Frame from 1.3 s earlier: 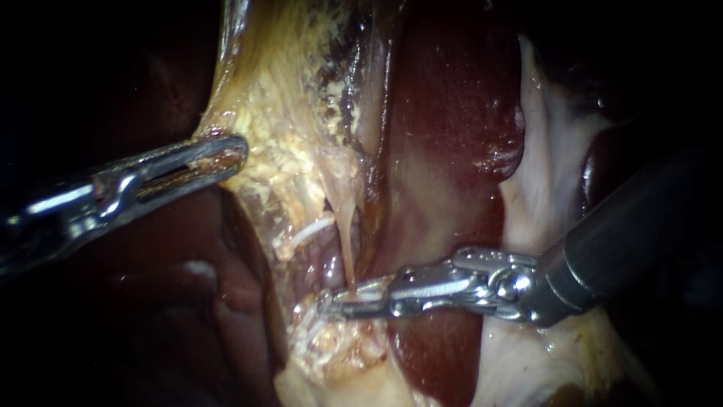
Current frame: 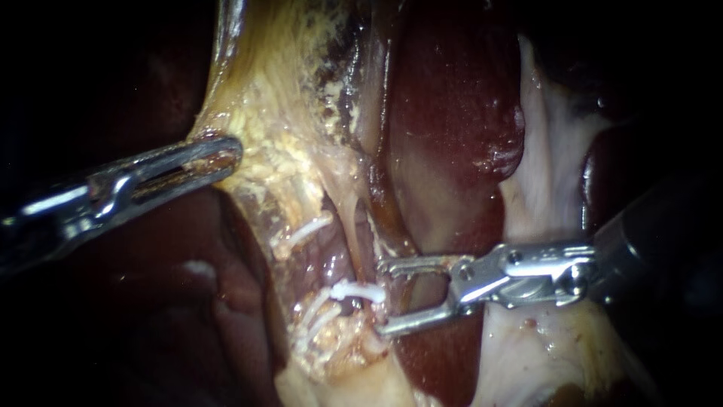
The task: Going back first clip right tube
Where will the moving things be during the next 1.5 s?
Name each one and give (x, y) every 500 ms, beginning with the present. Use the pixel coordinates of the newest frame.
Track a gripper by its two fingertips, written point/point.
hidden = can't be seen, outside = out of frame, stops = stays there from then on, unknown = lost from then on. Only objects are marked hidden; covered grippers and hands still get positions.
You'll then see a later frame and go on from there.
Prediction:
yellowish gallbladder tissue: (295, 113) (295, 113) (303, 112) (323, 112)
left gripper: (239, 144)/(237, 161) (239, 144)/(237, 161) (260, 144)/(258, 159) (304, 145)/(303, 159)
right gripper: (380, 267)/(378, 331) (434, 194)/(433, 269) stops

